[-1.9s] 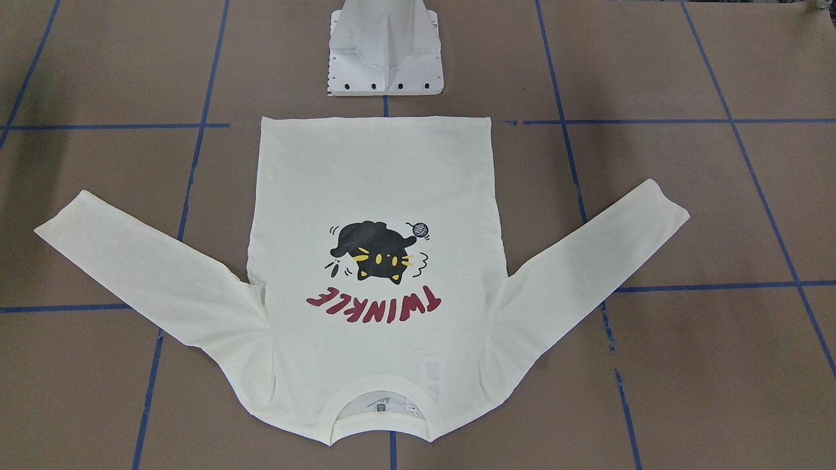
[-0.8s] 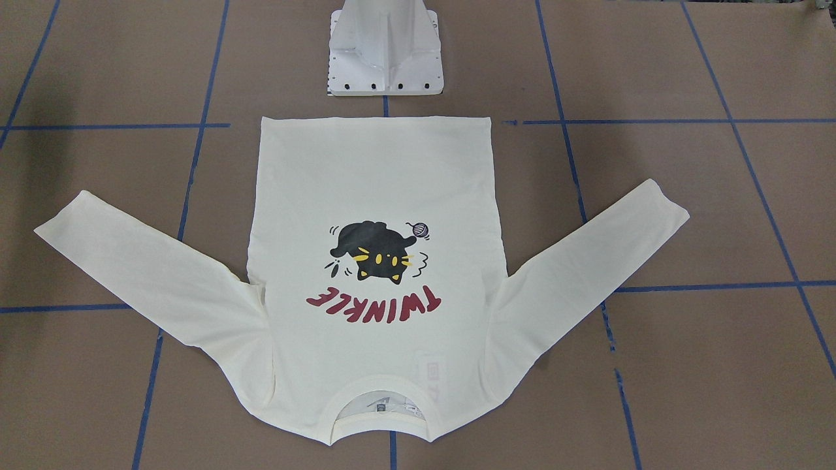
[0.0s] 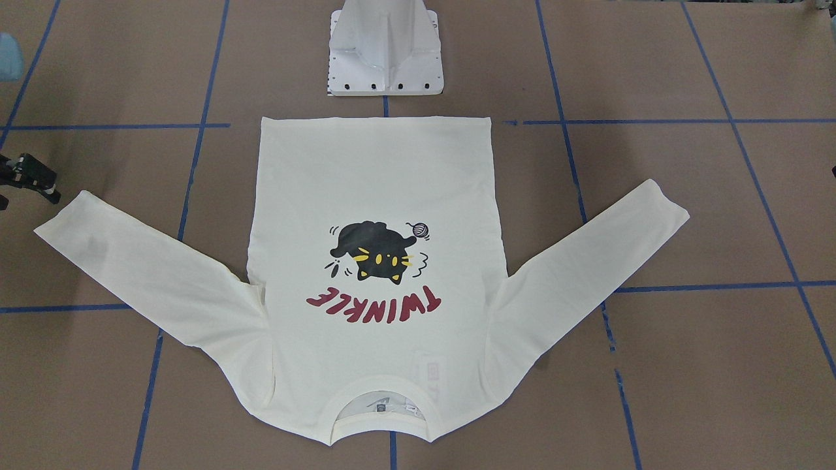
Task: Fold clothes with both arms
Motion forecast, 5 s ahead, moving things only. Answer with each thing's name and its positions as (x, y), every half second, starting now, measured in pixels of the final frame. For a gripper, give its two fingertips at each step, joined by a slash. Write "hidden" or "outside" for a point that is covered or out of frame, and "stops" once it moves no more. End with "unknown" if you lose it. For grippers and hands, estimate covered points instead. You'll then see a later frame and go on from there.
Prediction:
white cat-print shirt: (374, 277) (374, 277) (374, 277) (374, 277) (374, 277) (374, 277) (377, 277) (383, 278) (389, 279) (396, 281) (400, 282)
robot's right gripper: (56, 201)/(8, 207) (74, 209)/(28, 214) (86, 208)/(40, 214) (86, 209)/(41, 214) (83, 213)/(57, 217) (77, 215)/(70, 216) (76, 215)/(75, 215) (129, 241)/(128, 241) (228, 283)/(227, 283) (377, 316)/(376, 317) (465, 295)/(464, 295)

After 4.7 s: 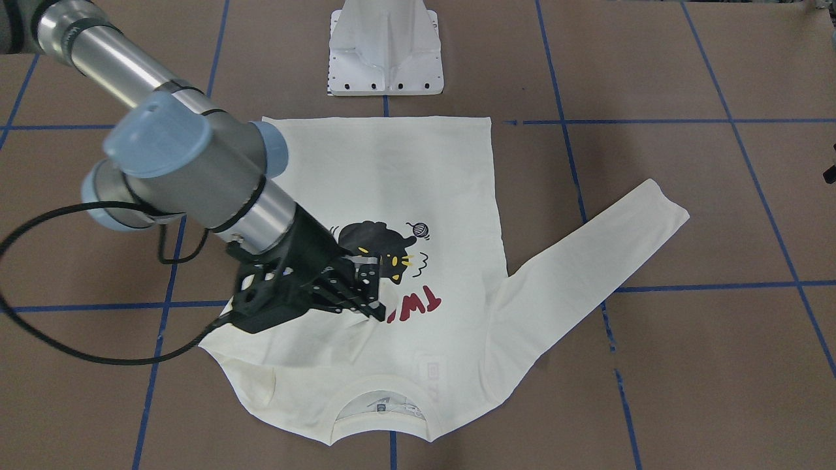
robot's left gripper: outside/(830, 184) outside/(830, 186) outside/(831, 188) outside/(831, 191) outside/(793, 207) (767, 192)/(732, 198) (689, 184)/(660, 197) (677, 181)/(646, 195) (678, 185)/(644, 198) stops
robot's right gripper: (430, 311)/(429, 312) (471, 291)/(470, 291) (529, 290)/(509, 297) (548, 278)/(494, 296) (466, 278)/(413, 288) (337, 270)/(280, 275) (185, 249)/(122, 258) (106, 234)/(43, 244) stops

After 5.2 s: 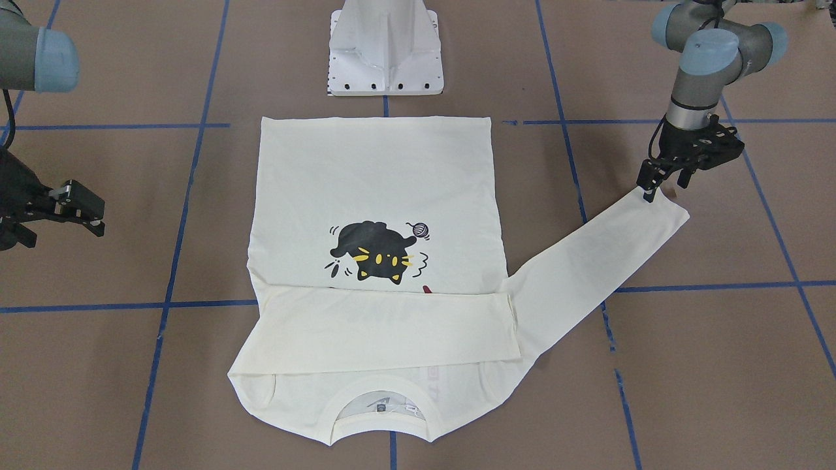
white cat-print shirt: (404, 283) (404, 283) (404, 283) (404, 283) (404, 283) (403, 284) (401, 284) (395, 285) (386, 285) (380, 284) (377, 283)
robot's left gripper: (680, 189)/(648, 202) (680, 192)/(650, 204) (675, 197)/(653, 206) (672, 200)/(652, 208) (663, 205)/(662, 205) (668, 207)/(667, 207) (646, 233)/(645, 233) (576, 263)/(575, 263) (446, 291)/(444, 291) (380, 268)/(378, 269) (347, 249)/(345, 250)
robot's right gripper: (101, 232)/(38, 242) (101, 231)/(38, 241) (101, 230)/(38, 241) (101, 230)/(38, 241) (101, 231)/(38, 241) (93, 222)/(31, 232) (59, 193)/outside (40, 183)/outside stops

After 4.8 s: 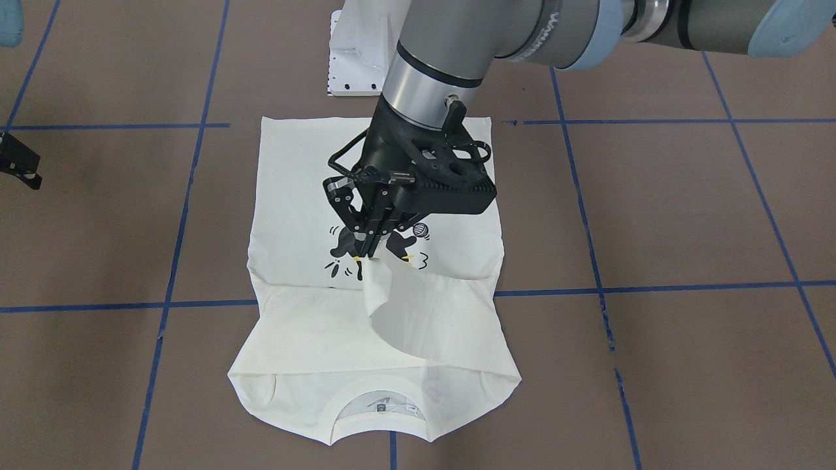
robot's left gripper: (358, 249)/(356, 249) (312, 274)/(310, 275) (239, 266)/(225, 267) (271, 266)/(213, 268) (351, 243)/(296, 241) (475, 175)/(423, 166) (507, 151)/(454, 139) (507, 146)/(454, 133) (509, 147)/(456, 134) (510, 147)/(456, 134) (514, 150)/(461, 138)
robot's right gripper: (37, 185)/outside (38, 186)/outside (40, 188)/outside (48, 191)/outside (133, 189)/(81, 190) (239, 153)/(196, 150) (281, 124)/(242, 120) (283, 130)/(246, 125) (279, 129)/(255, 126) (272, 125)/(267, 124) (273, 120)/(272, 120)

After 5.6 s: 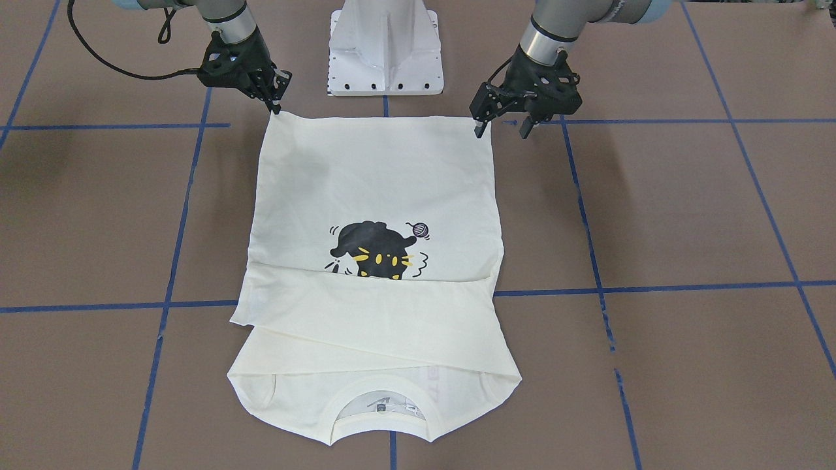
white cat-print shirt: (375, 281) (375, 281) (375, 281) (375, 281) (375, 281) (375, 280) (376, 279) (376, 278) (381, 258) (385, 237) (384, 230)
robot's left gripper: (516, 135)/(475, 135) (499, 115)/(463, 121) (501, 114)/(467, 121) (503, 121)/(470, 128) (500, 124)/(472, 131) (495, 127)/(476, 131) (483, 127)/(477, 129) (481, 128)/(480, 129) (479, 111)/(477, 112) (478, 60)/(476, 60) (471, 38)/(469, 38)
robot's right gripper: (277, 113)/(277, 113) (277, 114)/(277, 114) (278, 113)/(277, 113) (277, 115)/(276, 115) (276, 116)/(275, 116) (275, 116)/(274, 116) (274, 116)/(273, 116) (274, 116)/(273, 116) (273, 107)/(272, 107) (267, 55)/(266, 55) (264, 31)/(263, 31)

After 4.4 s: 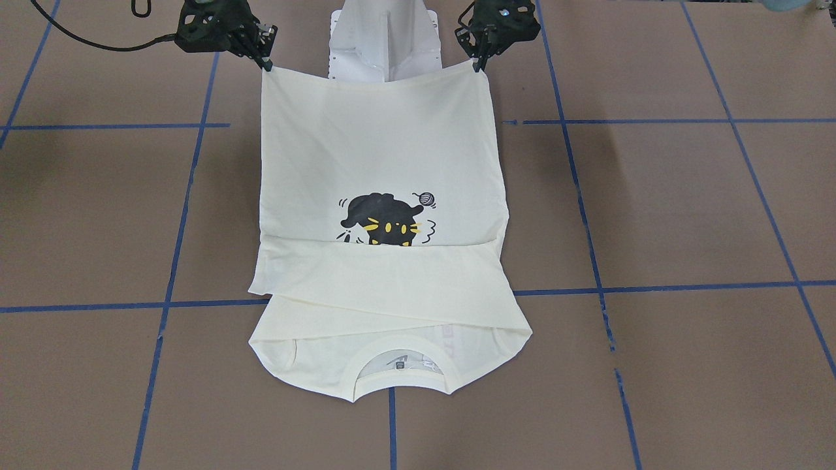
white cat-print shirt: (385, 239) (384, 232) (382, 225) (381, 225) (379, 245) (381, 253) (382, 260) stops
robot's left gripper: (477, 70)/(475, 70) (474, 39)/(472, 39) (471, 57)/(469, 57) (498, 99)/(495, 99) (508, 167)/(505, 167) (533, 251)/(531, 251) (533, 273)/(530, 274) (512, 281)/(508, 282) (525, 275)/(492, 284) (526, 249)/(480, 257) (522, 228)/(475, 235)
robot's right gripper: (269, 68)/(268, 68) (264, 28)/(263, 28) (263, 62)/(262, 62) (240, 118)/(239, 118) (246, 176)/(245, 176) (237, 237)/(236, 236) (240, 272)/(239, 272) (244, 275)/(243, 274) (255, 276)/(235, 272) (287, 227)/(245, 222) (281, 205)/(240, 199)

